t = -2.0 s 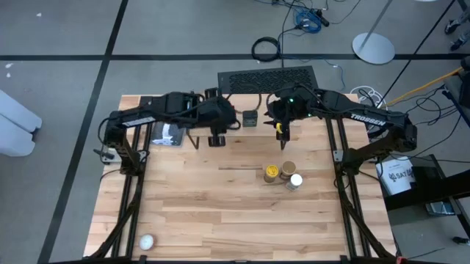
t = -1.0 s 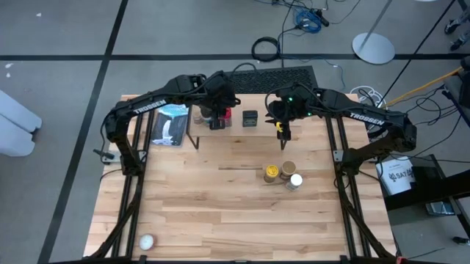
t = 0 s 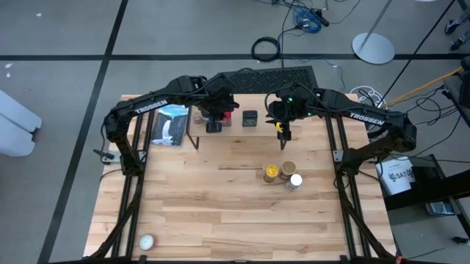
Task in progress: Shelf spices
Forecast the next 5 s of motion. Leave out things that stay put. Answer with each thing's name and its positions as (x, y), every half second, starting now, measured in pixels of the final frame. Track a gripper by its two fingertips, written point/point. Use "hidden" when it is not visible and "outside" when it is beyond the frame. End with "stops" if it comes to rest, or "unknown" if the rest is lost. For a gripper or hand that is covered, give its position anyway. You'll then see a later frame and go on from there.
black spice tin: (250, 119) (250, 119) (250, 119) (250, 119) (249, 119) (248, 119) (246, 119) (244, 119) (240, 119) stops
robot's left gripper: (224, 111)/(224, 116) (223, 112)/(223, 117) (219, 110)/(219, 115) (221, 101)/(222, 107) (218, 104)/(220, 109) (220, 125)/(221, 131) stops
robot's right gripper: (266, 122)/(266, 117) (267, 122)/(267, 118) (267, 122)/(267, 118) (265, 121)/(266, 117) (263, 120)/(263, 112) (257, 123)/(258, 113) (251, 122)/(252, 114) (247, 122)/(247, 116) (243, 122)/(243, 116) (240, 122)/(241, 115) (242, 122)/(243, 112)

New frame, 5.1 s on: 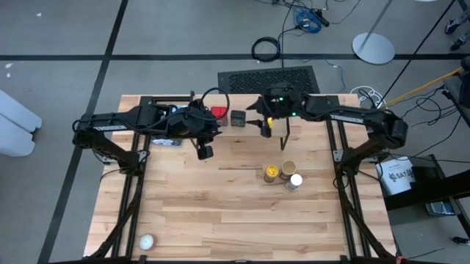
yellow-lidded spice jar: (271, 174) (271, 174) (271, 174) (271, 174) (271, 174) (270, 174) (267, 157) (262, 137) (259, 124) (257, 122) (255, 120)
robot's left gripper: (220, 126)/(221, 132) (222, 133)/(222, 139) (224, 140)/(224, 146) stops
robot's right gripper: (245, 121)/(245, 110) (272, 142)/(272, 128) (277, 178)/(276, 163) (273, 179)/(272, 164) (272, 180)/(271, 165) (271, 179)/(270, 168) (269, 177)/(268, 167) (263, 158)/(261, 146) (265, 120)/(264, 108) (261, 122)/(258, 111) (259, 122)/(255, 111)

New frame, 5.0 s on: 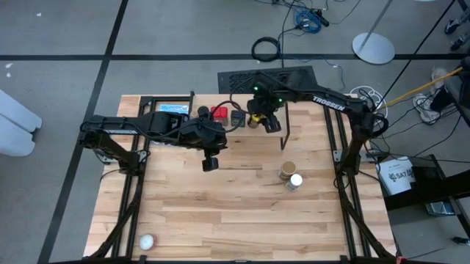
robot's left gripper: (226, 141)/(227, 147) (226, 141)/(227, 147) (226, 141)/(227, 147) (226, 141)/(227, 147) (226, 141)/(227, 147) (226, 141)/(227, 147) (226, 141)/(227, 147) (235, 146)/(235, 152) (238, 153)/(238, 159) (237, 160)/(237, 165) (239, 163)/(239, 169)
robot's right gripper: (259, 122)/(255, 111) (257, 122)/(254, 111) (257, 121)/(253, 109) (255, 121)/(251, 109) (253, 121)/(249, 109) (253, 121)/(248, 107) (258, 118)/(254, 103) (278, 144)/(279, 127) (294, 174)/(299, 159) (297, 185)/(304, 169) (293, 185)/(302, 171)

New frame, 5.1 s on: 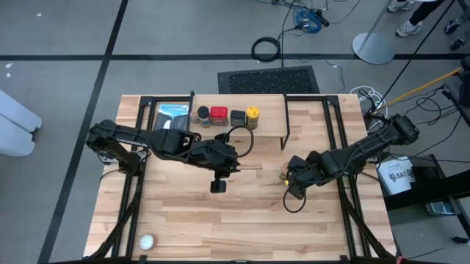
white-lidded spice jar: (294, 183) hidden hidden hidden (283, 154) (273, 124) (271, 117) (268, 118) stops
robot's left gripper: (240, 165)/(239, 171) (240, 166)/(239, 172) (239, 166)/(239, 172) (237, 166)/(237, 172) (235, 166)/(234, 172) (235, 163)/(235, 169) (235, 159)/(235, 165) (236, 155)/(236, 161) stops
robot's right gripper: (293, 184)/(302, 171) (291, 185)/(298, 174) (292, 187)/(297, 179) (290, 189)/(293, 181) (282, 162)/(285, 152) (277, 124)/(278, 114) (274, 122)/(273, 112) (270, 121)/(269, 112) (268, 122)/(266, 112) (265, 122)/(263, 112) (264, 119)/(262, 109)

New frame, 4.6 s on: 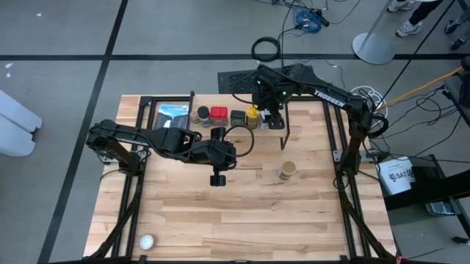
robot's right gripper: (265, 122)/(263, 112) (263, 119)/(262, 108) (260, 117)/(259, 104) (268, 105)/(268, 92) (276, 113)/(278, 102) (275, 118)/(277, 111) (270, 120)/(271, 115) (279, 119)/(280, 114) (293, 147)/(294, 141) (295, 179)/(296, 163) (291, 177)/(291, 160)

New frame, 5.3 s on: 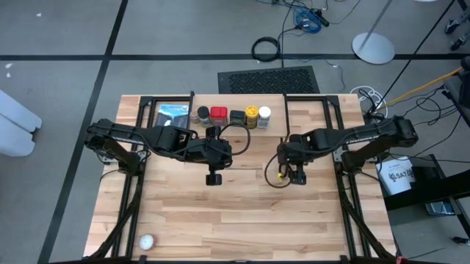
brown-lidded spice jar: (287, 171) (287, 171) (286, 170) (285, 170) (282, 168) (279, 166) (280, 153) (283, 128) (282, 115) (280, 117) (279, 119)
robot's right gripper: (289, 174)/(289, 158) (289, 176)/(289, 160) (287, 177)/(286, 161) (285, 177)/(285, 164) (285, 177)/(285, 165) (284, 177)/(284, 165) (279, 160)/(279, 147) (285, 128)/(286, 114) (283, 117)/(284, 104) (278, 119)/(279, 106) (279, 121)/(278, 108)

